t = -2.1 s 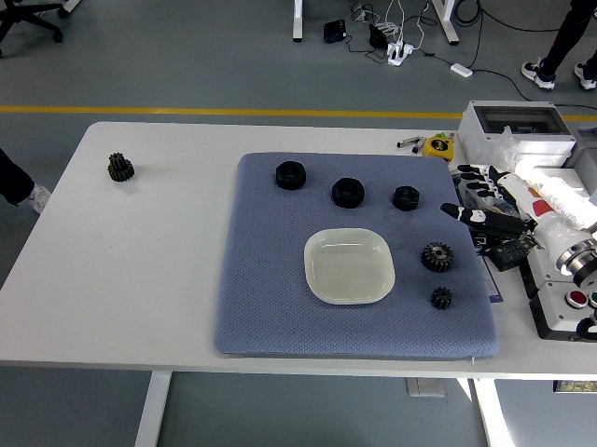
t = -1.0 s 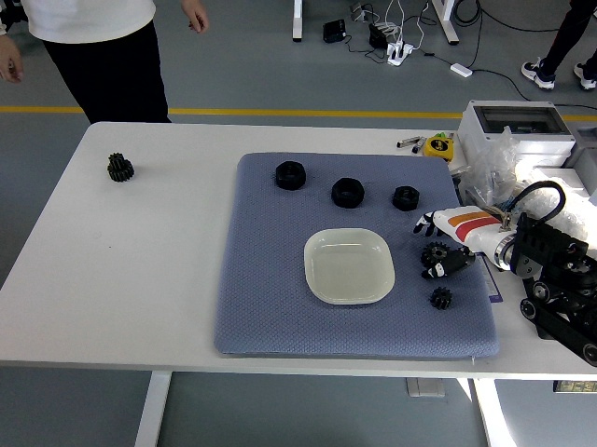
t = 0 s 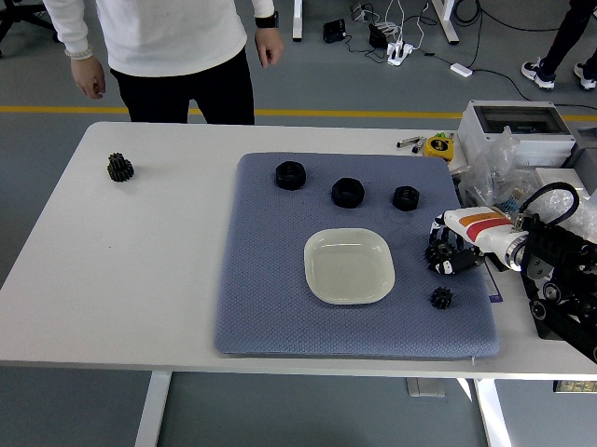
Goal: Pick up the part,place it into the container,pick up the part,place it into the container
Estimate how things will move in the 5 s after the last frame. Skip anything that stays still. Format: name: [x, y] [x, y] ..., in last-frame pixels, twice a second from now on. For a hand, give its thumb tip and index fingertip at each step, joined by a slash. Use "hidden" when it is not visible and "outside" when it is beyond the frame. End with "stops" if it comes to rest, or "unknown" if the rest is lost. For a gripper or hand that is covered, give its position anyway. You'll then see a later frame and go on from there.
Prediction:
large black gear: [439, 253] [410, 232] [329, 258] [336, 270] [339, 275] stops
white and black robot hand: [430, 267]/[431, 241] [400, 248]/[400, 219] [323, 278]/[316, 247] [332, 285]/[312, 233] [362, 282]/[340, 221] [405, 274]/[395, 222] [419, 302]/[413, 259] [430, 316]/[429, 279] [435, 316]/[436, 287] [434, 313]/[435, 289] [435, 311]/[432, 288]

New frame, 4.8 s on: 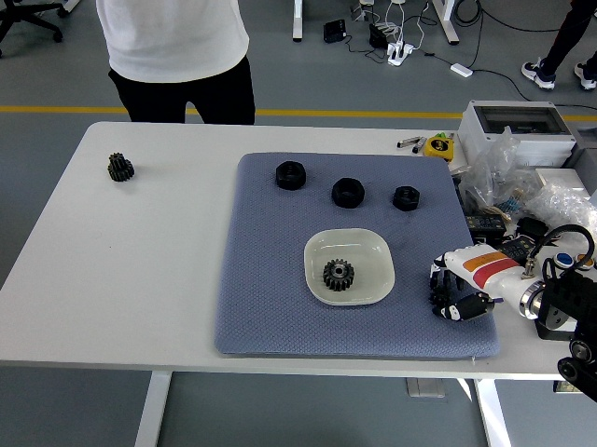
small black gear: [440, 298] [441, 298] [437, 282] [390, 253] [344, 254] [330, 264] stops
white and black robot hand: [435, 311]/[433, 288] [437, 310]/[431, 288] [430, 295]/[428, 275] [383, 267]/[381, 246] [343, 270]/[335, 247] [329, 282]/[322, 258] [333, 280]/[323, 250] [348, 277]/[333, 233] [396, 257]/[383, 207] [442, 224]/[437, 179] [503, 180]/[478, 167]

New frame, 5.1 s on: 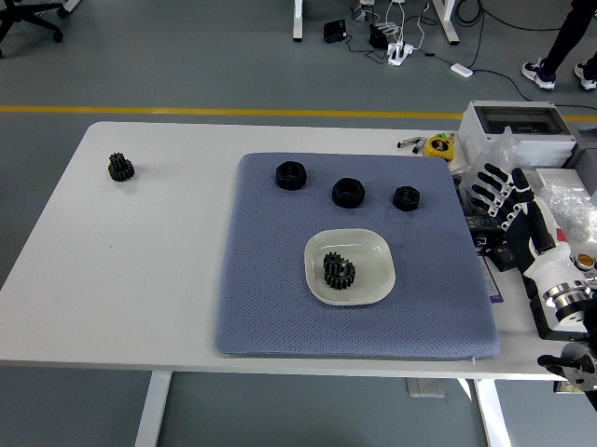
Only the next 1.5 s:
white and black robot hand: [516, 170]/[486, 166] [545, 187]/[520, 181] [555, 213]/[536, 206] [567, 220]/[548, 210]

